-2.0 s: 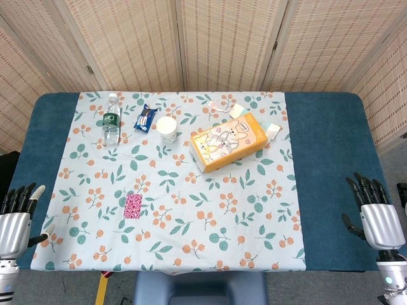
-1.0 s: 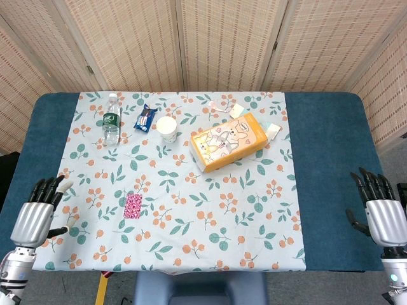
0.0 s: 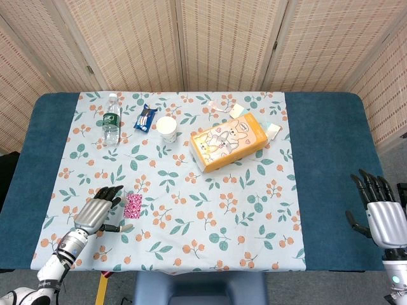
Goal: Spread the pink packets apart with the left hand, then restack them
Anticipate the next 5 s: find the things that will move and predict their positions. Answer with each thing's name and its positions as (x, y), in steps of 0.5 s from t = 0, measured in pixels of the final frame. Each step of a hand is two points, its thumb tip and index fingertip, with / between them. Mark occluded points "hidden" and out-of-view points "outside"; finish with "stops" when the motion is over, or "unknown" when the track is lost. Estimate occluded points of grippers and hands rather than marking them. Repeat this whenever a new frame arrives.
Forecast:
pink patterned packet: (133, 207) (133, 207) (133, 207) (136, 207) (136, 207) (140, 207) (151, 207) (156, 208) stops
left robot hand: (132, 226)/(128, 202) (136, 224)/(130, 204) (138, 225)/(131, 205) (145, 227)/(138, 207) (148, 227)/(140, 206) (146, 226)/(138, 205) (156, 227)/(148, 206) (163, 227)/(155, 206) (153, 220)/(146, 197) (148, 220)/(139, 199) (146, 227)/(137, 207)
right robot hand: (347, 212)/(351, 175) (347, 212)/(351, 176) (348, 214)/(352, 177) (351, 214)/(356, 178) (353, 215)/(359, 178) (354, 215)/(360, 179) (357, 217)/(364, 180) stops

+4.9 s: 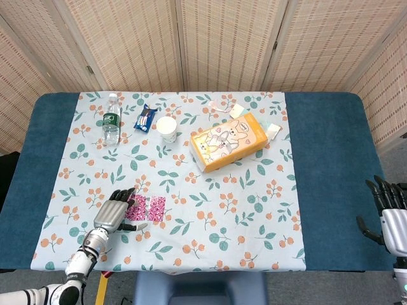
pink patterned packet: (137, 208) (132, 219) (129, 233) stops
left robot hand: (147, 224)/(138, 205) (141, 236)/(133, 215) (139, 248)/(130, 228) (139, 247)/(131, 225) (137, 228)/(138, 197) (135, 222)/(139, 190) (133, 220)/(139, 187) (131, 221)/(138, 188) stops

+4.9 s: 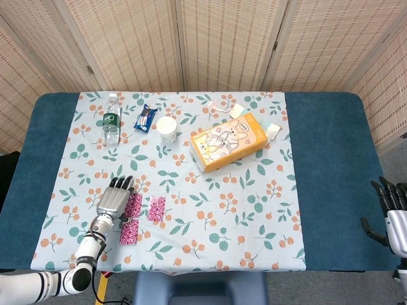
pink patterned packet: (133, 205) (133, 205) (133, 205) (131, 205) (130, 210) (140, 213) (155, 210) stops
left robot hand: (132, 219)/(137, 190) (132, 219)/(137, 190) (130, 218)/(136, 189) (127, 216)/(133, 191) (126, 221)/(131, 197) (135, 225)/(141, 199) (150, 223)/(157, 196) (151, 223)/(158, 195) (150, 224)/(156, 194) (143, 224)/(151, 192) (135, 227)/(145, 193)

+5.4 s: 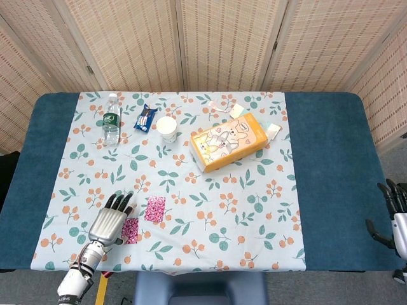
pink patterned packet: (130, 231) (130, 231) (130, 231) (130, 231) (130, 231) (131, 227) (142, 217) (154, 210) stops
left robot hand: (127, 238)/(135, 205) (126, 244)/(136, 212) (127, 246)/(136, 214) (128, 247)/(135, 215) (127, 246)/(134, 216) (128, 242)/(135, 212) (137, 232)/(145, 203) (150, 225)/(158, 196) (154, 223)/(161, 194) (151, 223)/(158, 194) (134, 210)/(136, 173)

